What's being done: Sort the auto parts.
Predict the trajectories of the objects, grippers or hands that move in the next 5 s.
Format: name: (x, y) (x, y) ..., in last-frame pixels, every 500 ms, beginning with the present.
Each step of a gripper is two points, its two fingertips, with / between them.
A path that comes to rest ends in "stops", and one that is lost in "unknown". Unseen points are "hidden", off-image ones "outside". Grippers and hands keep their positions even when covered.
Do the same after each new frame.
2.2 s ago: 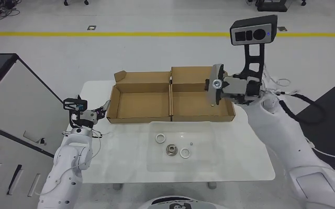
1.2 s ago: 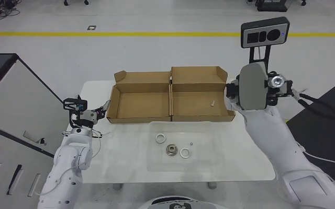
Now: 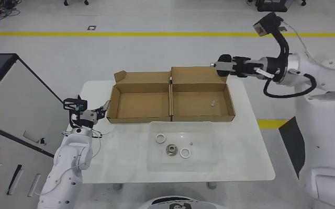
silver socket-head bolt: (213, 65) (201, 66) (202, 69) (206, 76) hidden hidden hidden (208, 108) (208, 108) hidden hidden
robot's right gripper: (214, 66)/(214, 66) (203, 67)/(204, 67) (204, 72)/(204, 72) (207, 75)/(207, 75) (206, 89)/(206, 89) (204, 101)/(204, 101) (205, 103)/(205, 103) (200, 103)/(209, 100) (193, 91)/(208, 84) (186, 107)/(205, 90) (189, 131)/(203, 106)

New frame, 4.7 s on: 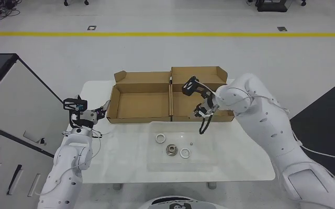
robot's right gripper: (189, 119)/(207, 98) (189, 131)/(203, 106) (187, 141)/(198, 112) (189, 152)/(194, 122) (190, 151)/(194, 127) (191, 151)/(193, 134) (191, 150)/(193, 137) (191, 149)/(193, 137) (191, 148)/(194, 138) (193, 143)/(193, 142) (186, 139)/(186, 139)

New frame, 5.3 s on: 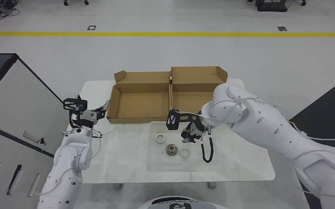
silver socket-head bolt: (183, 142) (184, 121) (179, 112) (190, 103) (225, 81) (205, 65) (206, 63) (230, 50) (194, 60) (218, 53) (230, 55)
robot's right gripper: (186, 139)/(186, 139) (186, 120)/(186, 120) (179, 111)/(179, 110) (180, 108)/(180, 108) (231, 85)/(230, 85) (216, 65)/(215, 66) (187, 75)/(186, 75) (228, 56)/(227, 57) (181, 70)/(180, 70) (216, 60)/(215, 60) (222, 63)/(221, 64)

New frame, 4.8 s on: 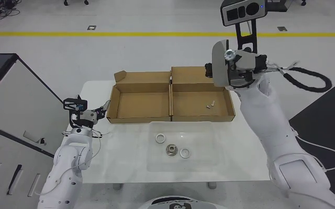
silver socket-head bolt: (230, 55) (230, 55) (230, 55) (214, 48) (201, 50) (201, 64) hidden hidden hidden hidden hidden
robot's right gripper: (222, 63)/(221, 64) (222, 63)/(221, 64) (222, 63)/(221, 64) (209, 51)/(208, 51) (202, 48)/(202, 49) (203, 66)/(203, 66) (205, 81)/(205, 81) (206, 83)/(206, 83) (206, 93)/(206, 93) (204, 102)/(205, 102) (203, 104)/(208, 104)

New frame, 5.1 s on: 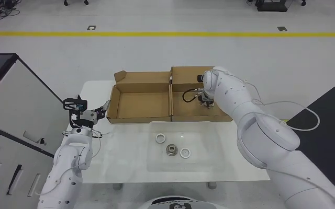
robot's left gripper: (77, 97)/(111, 102) (77, 97)/(111, 102) (77, 97)/(111, 102) (77, 97)/(111, 102) (77, 97)/(111, 102) (77, 97)/(111, 102) (77, 97)/(111, 102) (93, 85)/(127, 99) (137, 91)/(161, 117) (167, 104)/(180, 137) (178, 115)/(189, 147)
robot's right gripper: (202, 104)/(209, 104) (192, 94)/(208, 94) (181, 81)/(204, 81) (183, 79)/(202, 79) (202, 85)/(213, 86) (226, 92)/(228, 95) (231, 92)/(229, 96) stops

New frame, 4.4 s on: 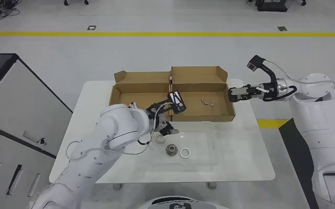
robot's left gripper: (163, 101)/(178, 134) (178, 113)/(188, 145) (183, 124)/(192, 155) (184, 127)/(193, 158) (182, 130)/(187, 161) (183, 129)/(187, 159) (184, 140)/(186, 154) (184, 143)/(185, 155) (184, 143)/(185, 155) (183, 144)/(184, 155) (183, 146)/(184, 155)

